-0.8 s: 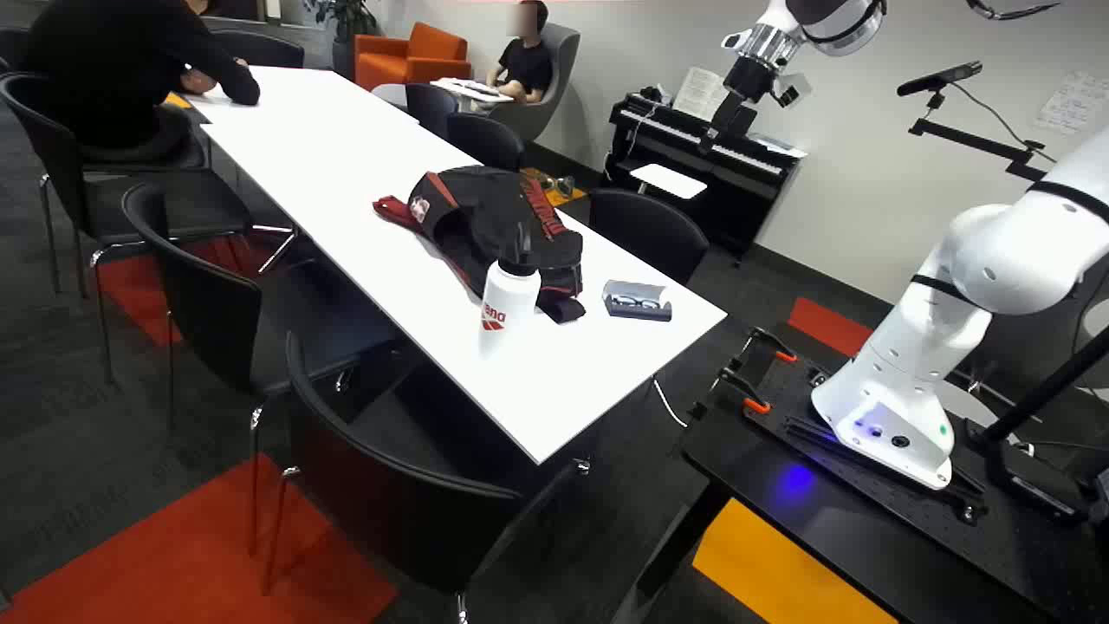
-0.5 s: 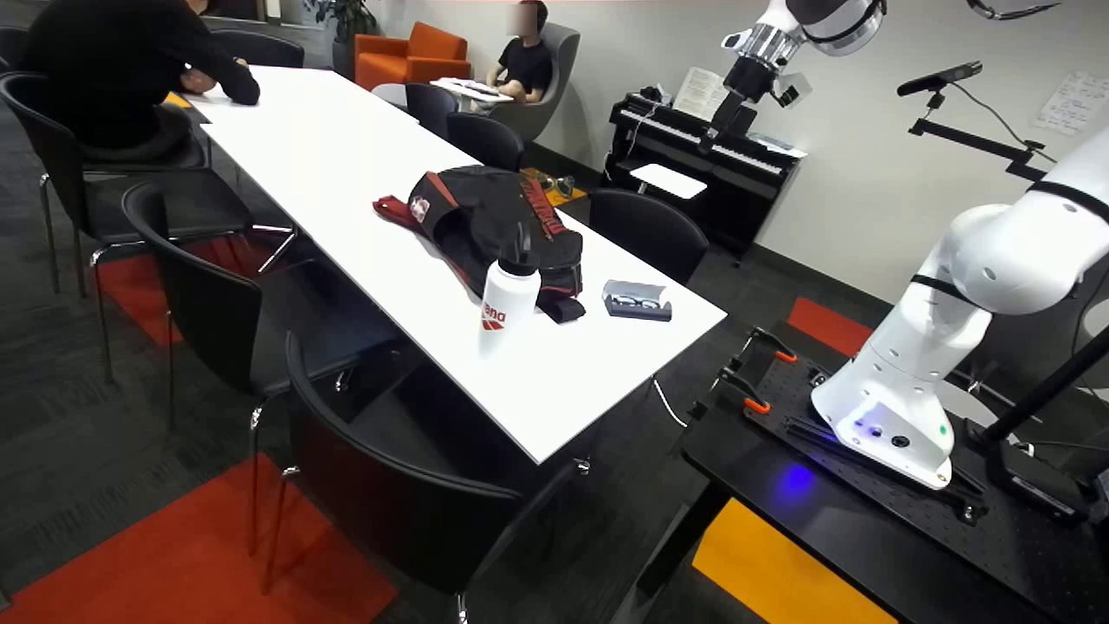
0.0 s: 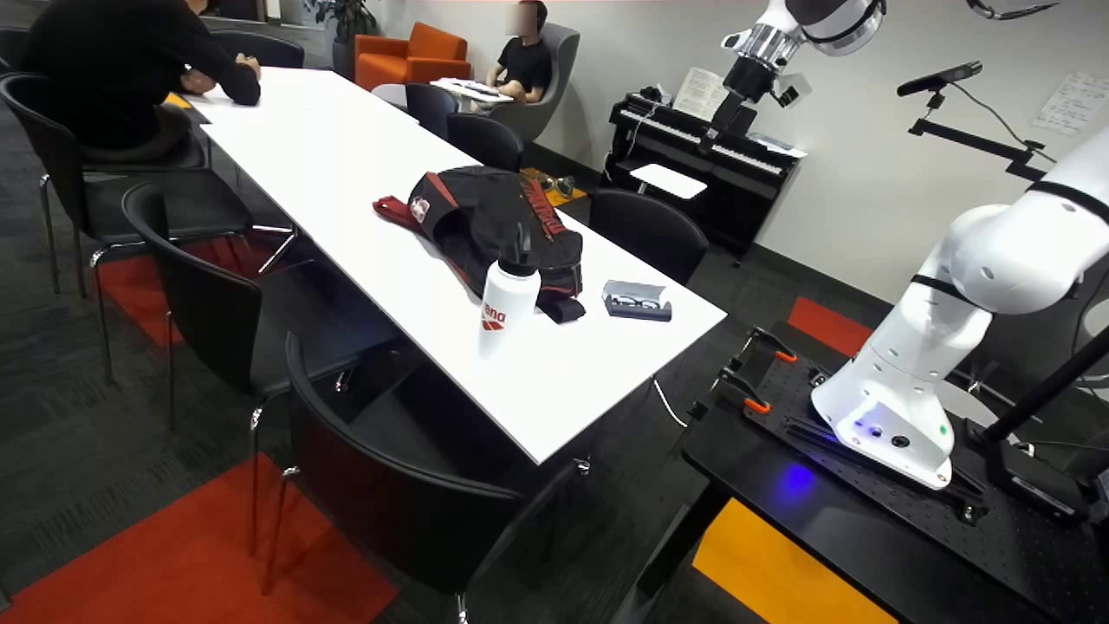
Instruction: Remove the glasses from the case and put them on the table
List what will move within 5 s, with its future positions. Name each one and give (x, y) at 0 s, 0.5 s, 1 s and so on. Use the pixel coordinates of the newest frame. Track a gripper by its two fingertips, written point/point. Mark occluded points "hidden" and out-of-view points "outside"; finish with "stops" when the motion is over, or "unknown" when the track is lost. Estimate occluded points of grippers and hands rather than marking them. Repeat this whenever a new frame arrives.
gripper: (701, 151)/(702, 150) (688, 195)/(685, 200) (673, 244)/(668, 255) (671, 242)/(668, 254) (654, 263)/(658, 282) (646, 275)/(652, 293) (639, 285)/(645, 298) (635, 290)/(639, 300) (632, 287)/(635, 296) (631, 289)/(635, 298) (631, 299)/(635, 307)

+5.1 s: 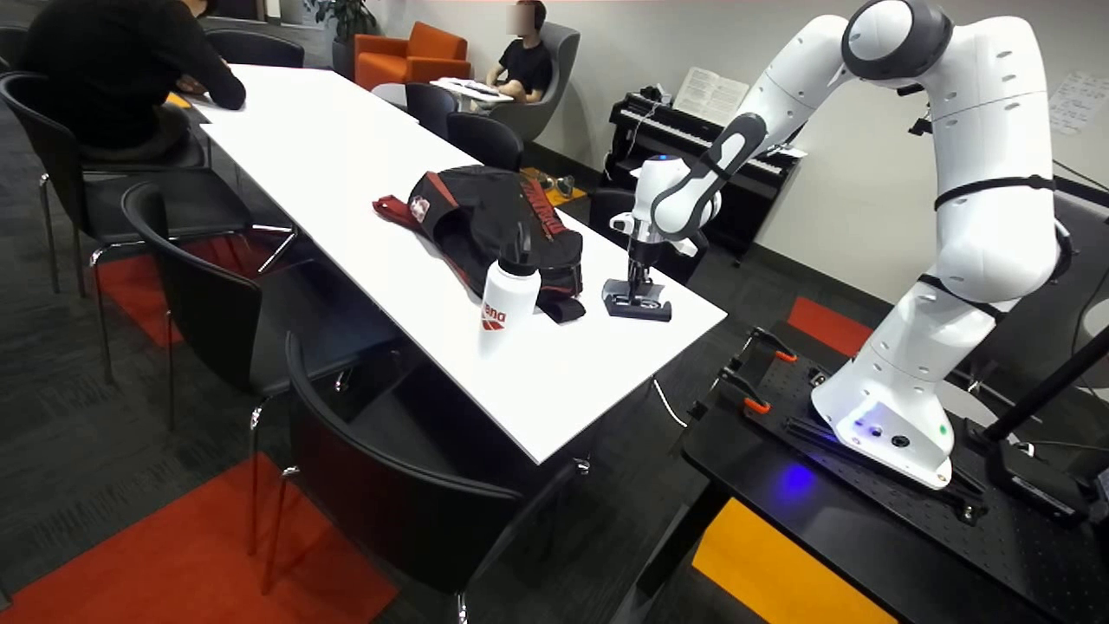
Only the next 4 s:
black-framed glasses: (636, 303) (640, 294) (641, 284) (636, 288) (632, 314) (628, 332) (626, 344) stops
gripper: (632, 300)/(635, 305) (637, 299)/(638, 301) (642, 280)/(642, 281) (633, 290)/(634, 292) (631, 316)/(633, 318) (632, 334)/(634, 335) (623, 340)/(627, 342) (613, 329)/(633, 341) (612, 292)/(638, 314)

